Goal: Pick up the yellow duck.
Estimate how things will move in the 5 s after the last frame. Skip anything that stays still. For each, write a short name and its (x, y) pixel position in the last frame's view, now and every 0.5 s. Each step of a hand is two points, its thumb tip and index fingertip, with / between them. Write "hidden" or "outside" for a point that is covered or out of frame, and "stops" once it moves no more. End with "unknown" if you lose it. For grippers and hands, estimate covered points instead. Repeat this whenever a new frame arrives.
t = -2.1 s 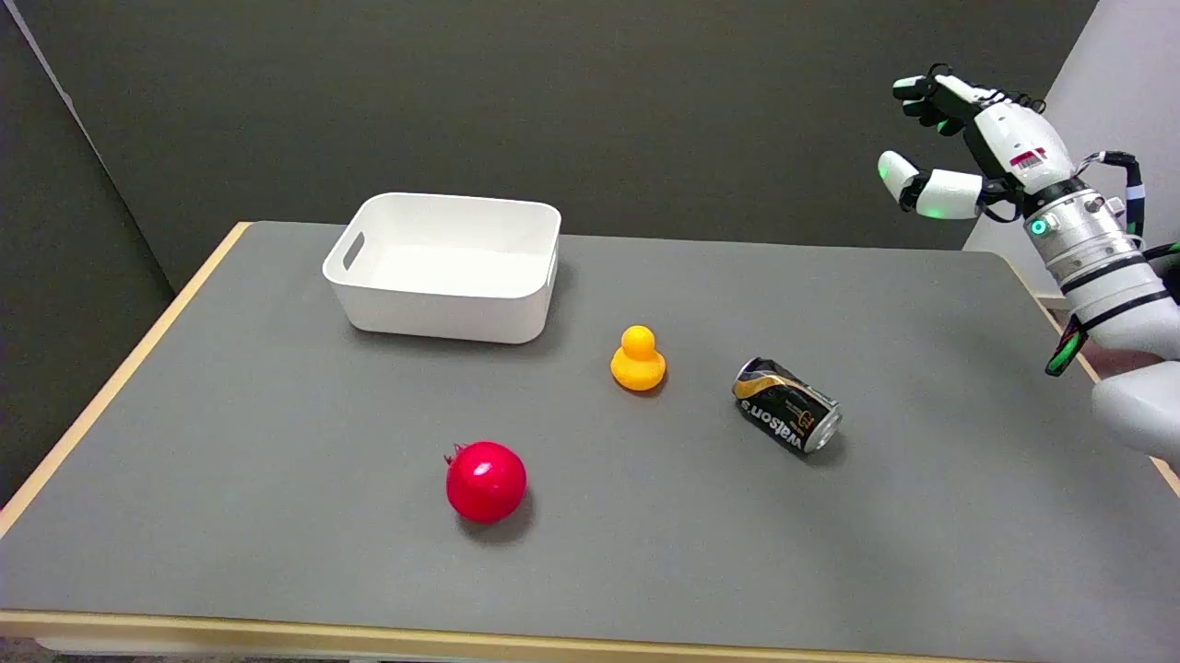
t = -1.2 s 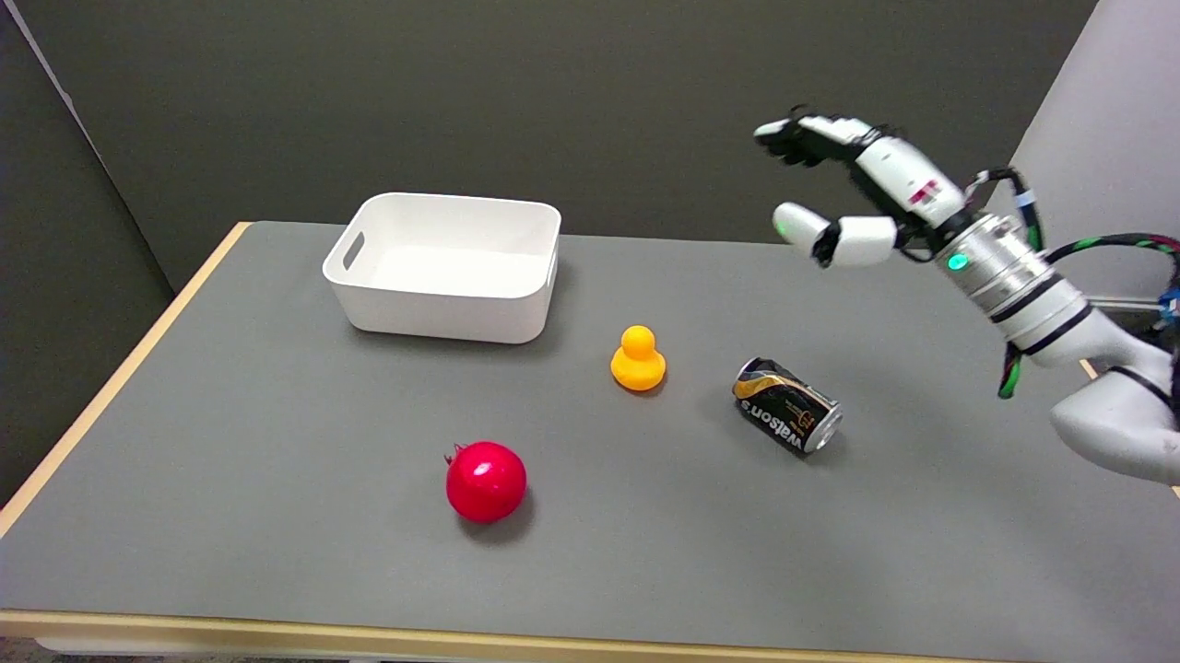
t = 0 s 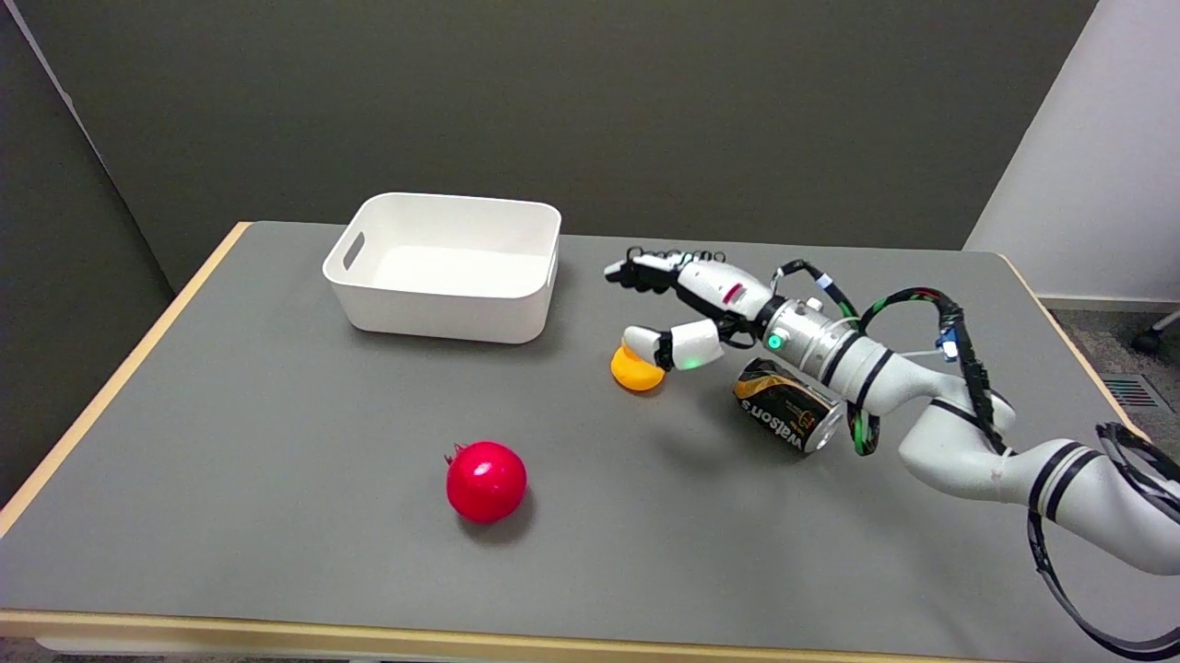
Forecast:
yellow rubber duck: (638, 361) (637, 363) (636, 366) (649, 371) (670, 378) (690, 386) (697, 389) (695, 390) (695, 390) (696, 391) (706, 394)
white five-fingered robot hand: (625, 335)/(605, 273) (628, 350)/(609, 296) (631, 364)/(612, 320) (635, 367)/(615, 322) (638, 361)/(618, 310) (642, 356)/(620, 298) (655, 363)/(633, 302) (675, 379)/(653, 317) (680, 389)/(655, 326) (681, 397)/(652, 339) (673, 403)/(650, 364)

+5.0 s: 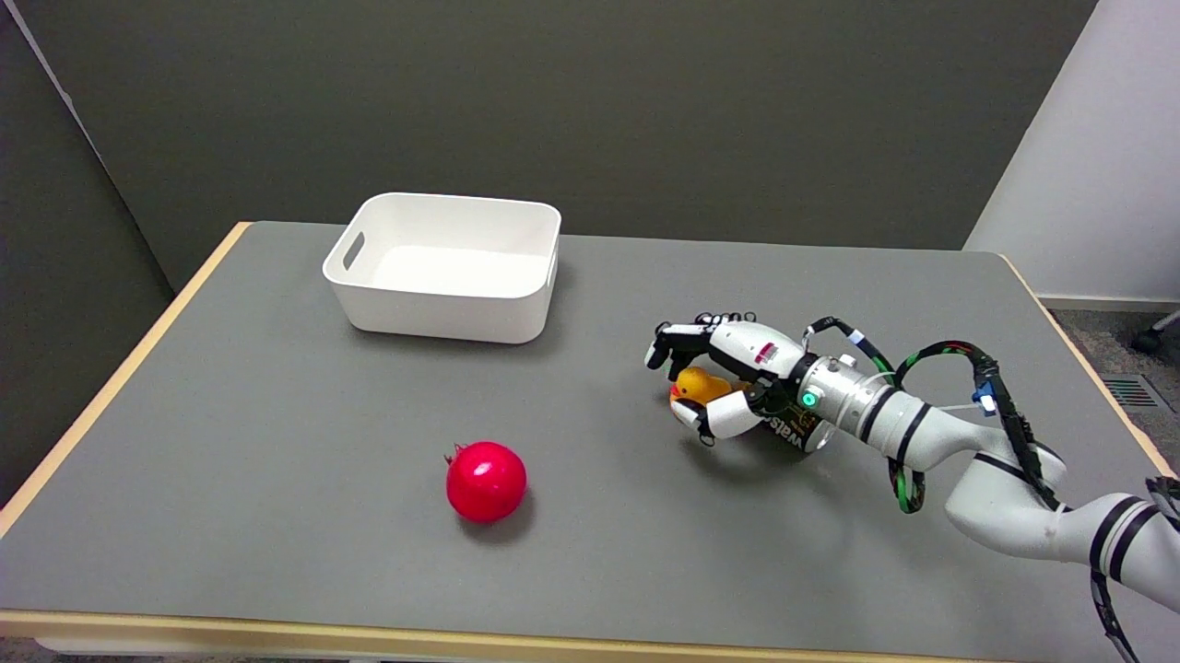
yellow rubber duck: (702, 394) (753, 394) (758, 392) (754, 392) (754, 392) (754, 392) (754, 392) (755, 393) (760, 400) (755, 384) (745, 360)
black drink can: (787, 405) (808, 400) (809, 400) (811, 398) stops
white five-fingered robot hand: (673, 403)/(649, 363) (671, 395)/(659, 378) (666, 384)/(634, 352) (681, 366)/(651, 288) (730, 372)/(706, 294) (752, 381)/(726, 308) (763, 389)/(735, 320) (757, 394)/(729, 333) (750, 394)/(734, 360) (740, 377)/(731, 349) (729, 355)/(725, 325)

